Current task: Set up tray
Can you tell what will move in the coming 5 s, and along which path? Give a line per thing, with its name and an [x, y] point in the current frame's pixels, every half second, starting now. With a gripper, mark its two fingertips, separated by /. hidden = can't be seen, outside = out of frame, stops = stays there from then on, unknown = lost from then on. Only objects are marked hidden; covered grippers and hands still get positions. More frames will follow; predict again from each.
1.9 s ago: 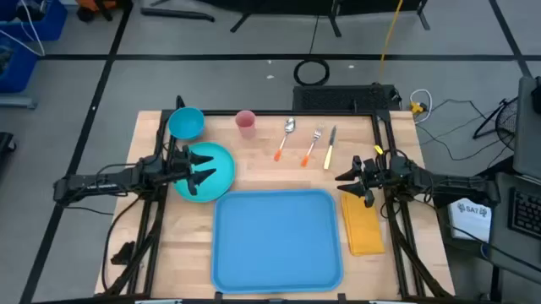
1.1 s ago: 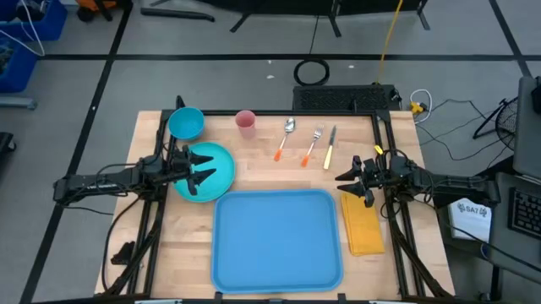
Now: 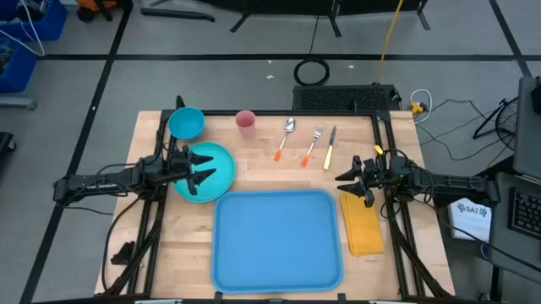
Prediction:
pink cup: [246, 123] [246, 123] [246, 123] [246, 123] [246, 123] [246, 123] [246, 123] [246, 123] [245, 123] [242, 133] [236, 157]
robot's left gripper: [214, 158]/[216, 169] [214, 158]/[216, 169] [214, 158]/[216, 169] [211, 150]/[215, 163] [199, 133]/[205, 141] [213, 118]/[222, 122] [231, 113]/[241, 115] [230, 117]/[240, 119] [232, 125]/[242, 127] [238, 120]/[242, 121] [243, 120]/[243, 120]
robot's right gripper: [337, 187]/[335, 180] [337, 187]/[335, 180] [337, 187]/[335, 180] [336, 181]/[335, 174] [336, 181]/[335, 173] [335, 173]/[336, 165] stops

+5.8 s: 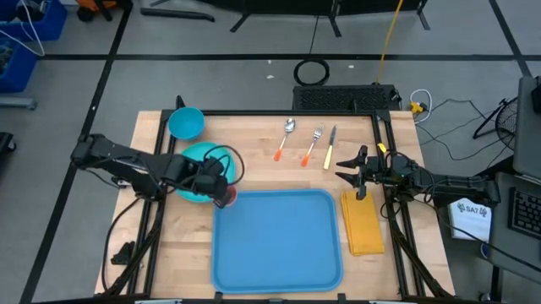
pink cup: [226, 196] [226, 199] [227, 202] [227, 203] [227, 201] [227, 201] [227, 201] [227, 201] [227, 201] [229, 204] [234, 217]
teal plate: [203, 171] [203, 171] [203, 171] [203, 171] [203, 171] [203, 171] [203, 171] [203, 171] [203, 171] [204, 172] [214, 182]
robot's left gripper: [219, 185]/[219, 185] [222, 193]/[222, 193] [221, 196]/[222, 196] [223, 194]/[227, 196] [225, 177]/[228, 180] [203, 161]/[207, 162] [191, 186]/[195, 189] [176, 202]/[181, 202] [179, 195]/[183, 194] [185, 202]/[190, 201] [188, 201]/[192, 200]

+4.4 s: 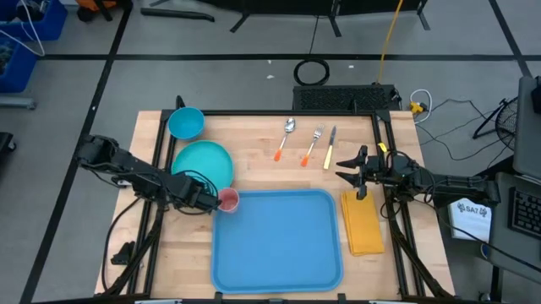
pink cup: [227, 201] [234, 217] [234, 218] [234, 218] [234, 218] [234, 218] [234, 218] [234, 218] hidden hidden hidden
teal plate: [202, 170] [213, 182] [219, 182] [230, 175] [241, 164] [264, 184] [283, 236] [281, 262] [276, 258] [270, 255] [267, 252]
robot's left gripper: [183, 201]/[188, 199] [188, 201]/[192, 200] [189, 197]/[194, 195] [199, 178]/[199, 178] [208, 162]/[208, 162] [238, 158]/[239, 158] [264, 216]/[264, 216] [260, 229]/[260, 230] [252, 223]/[252, 223] [247, 223]/[247, 223] [246, 224]/[249, 226]

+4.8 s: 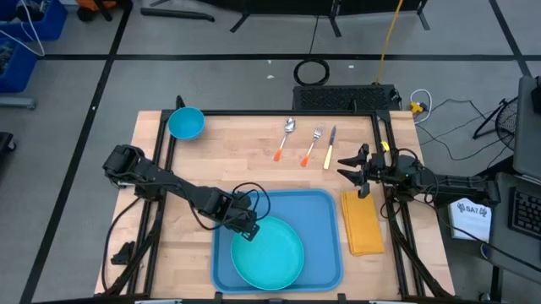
teal plate: [267, 253] [267, 250] [266, 249] [266, 249] [266, 249] [266, 249] [261, 251] [255, 252] [251, 253] stops
robot's left gripper: [244, 224]/[245, 224] [254, 228]/[257, 231] [260, 236]/[260, 236] [254, 229]/[254, 229] [263, 226]/[263, 226] [273, 238]/[273, 238] [264, 240]/[264, 240] [253, 254]/[253, 254] [246, 256]/[246, 256] [263, 215]/[264, 217] [230, 140]/[231, 142]

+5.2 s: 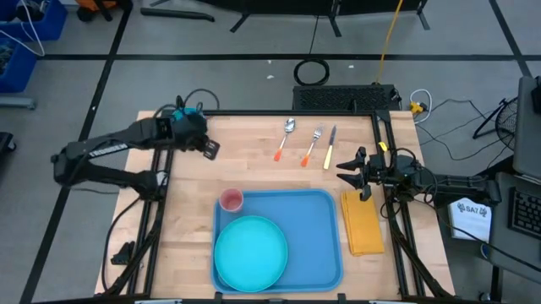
blue bowl: [186, 124] [186, 124] [186, 124] [185, 126] [183, 128] [182, 129] [190, 126] [236, 179] [246, 247] stops
robot's left gripper: [210, 137]/[210, 137] [196, 129]/[197, 129] [195, 128]/[202, 130] [194, 128]/[203, 131] [193, 137]/[200, 139] [198, 137]/[198, 137] [207, 132]/[208, 132] [247, 208]/[247, 209] [247, 272]/[247, 272] [249, 270]/[249, 270] [253, 264]/[253, 270]

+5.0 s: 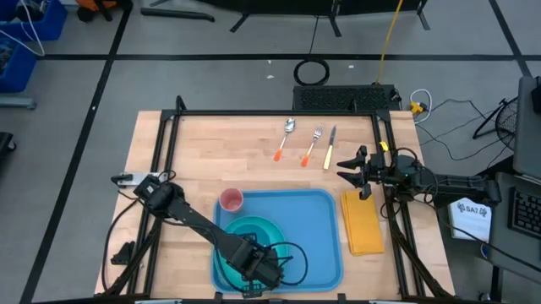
yellow napkin: [363, 223] [363, 223] [363, 223] [363, 223] [363, 223] [363, 223] [363, 223] [363, 223] [362, 222] [356, 218] [348, 207]
robot's left gripper: [253, 264]/[253, 270] [265, 229]/[266, 236] [232, 150]/[235, 155] [227, 140]/[229, 145] [213, 136]/[215, 140] [206, 144]/[208, 147] stops
robot's right gripper: [337, 173]/[337, 166] [337, 173]/[337, 166] [337, 173]/[337, 165] [337, 171]/[337, 163] [337, 167]/[338, 160] [337, 167]/[338, 160] [336, 172]/[337, 166] [354, 184]/[357, 182] [362, 202]/[362, 202] [352, 194]/[352, 194] [344, 186]/[345, 185]

